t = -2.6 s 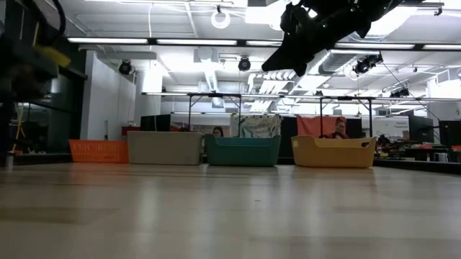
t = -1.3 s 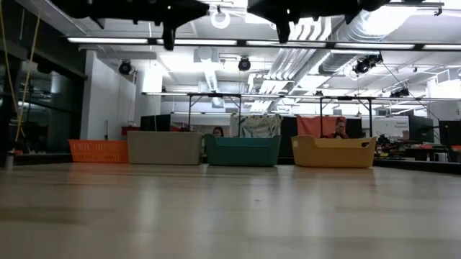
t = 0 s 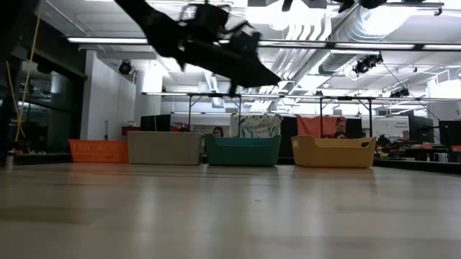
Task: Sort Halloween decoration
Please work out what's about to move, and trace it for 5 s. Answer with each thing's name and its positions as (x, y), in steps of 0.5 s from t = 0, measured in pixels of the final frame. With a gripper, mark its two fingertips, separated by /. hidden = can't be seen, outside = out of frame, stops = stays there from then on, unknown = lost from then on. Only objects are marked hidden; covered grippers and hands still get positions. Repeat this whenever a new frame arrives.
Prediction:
robot's left gripper: (280, 82)/(280, 82) (311, 96)/(313, 95) (300, 107)/(302, 107) (299, 103)/(307, 101) (241, 78)/(243, 77) (211, 23)/(211, 23) outside outside outside (190, 0)/(190, 0) (190, 6)/(190, 6)
robot's right gripper: outside outside outside outside outside outside outside outside (327, 43)/(327, 43) outside outside

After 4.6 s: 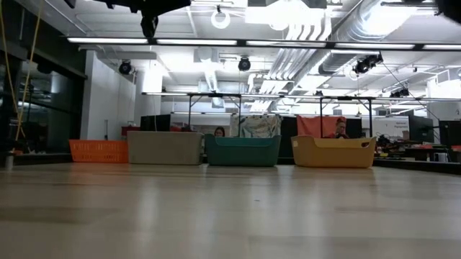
robot's left gripper: (190, 2)/(190, 2) (189, 6)/(189, 6) (190, 7)/(190, 7) (190, 7)/(190, 7) (190, 7)/(190, 7) (190, 7)/(190, 7) (188, 12)/(188, 12) stops
robot's right gripper: outside outside outside outside outside outside outside outside (440, 86)/(441, 92) (445, 160)/(439, 160) (444, 185)/(439, 181)

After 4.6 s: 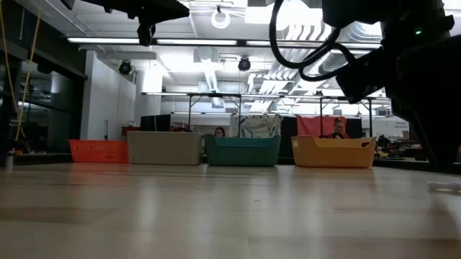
small white toy bone: (445, 187) (445, 187) (434, 180) (385, 132) (323, 74) (314, 95) (319, 141) hidden hidden hidden hidden
robot's right gripper: (443, 165)/(437, 164) (446, 190)/(441, 186) (445, 190)/(444, 189) (376, 129)/(376, 129) (323, 71)/(323, 71) (314, 93)/(314, 93) (317, 145)/(317, 145) (324, 156)/(324, 156) (321, 156)/(327, 157) (303, 110)/(316, 114) (294, 41)/(303, 52)

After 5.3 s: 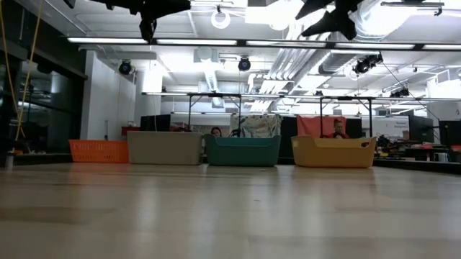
robot's left gripper: (190, 6)/(190, 6) (193, 6)/(193, 5) (134, 22)/(120, 8) (32, 138)/outside (11, 182)/outside outside outside (96, 71)/(96, 71) outside outside outside
robot's right gripper: (296, 21)/(303, 35) (293, 3)/(299, 21) (304, 19)/(309, 34) (315, 31)/(320, 45) (317, 33)/(321, 46) (317, 33)/(321, 46) (317, 33)/(321, 46) (316, 33)/(321, 46) outside/(293, 13) outside/(274, 6) outside

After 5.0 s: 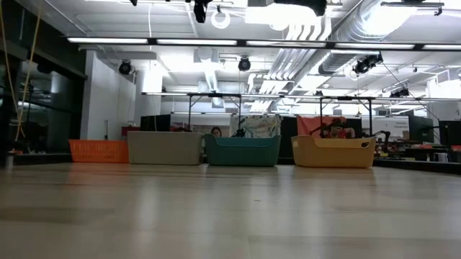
robot's left gripper: outside (286, 72)/(286, 72) (325, 101)/(325, 101) (310, 114)/(312, 113) (306, 112)/(315, 108) (276, 64)/(280, 57) (229, 8)/outside outside stops
robot's right gripper: outside outside outside outside outside outside outside outside outside/(294, 1) outside outside

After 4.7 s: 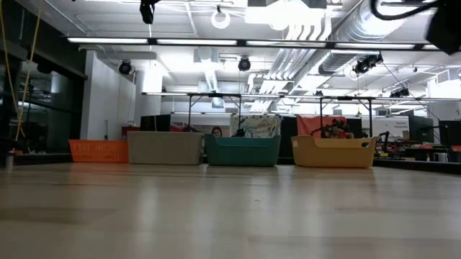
robot's right gripper: outside outside outside outside outside outside (350, 69)/(347, 73) (238, 14)/(239, 19) outside outside outside/(237, 5)

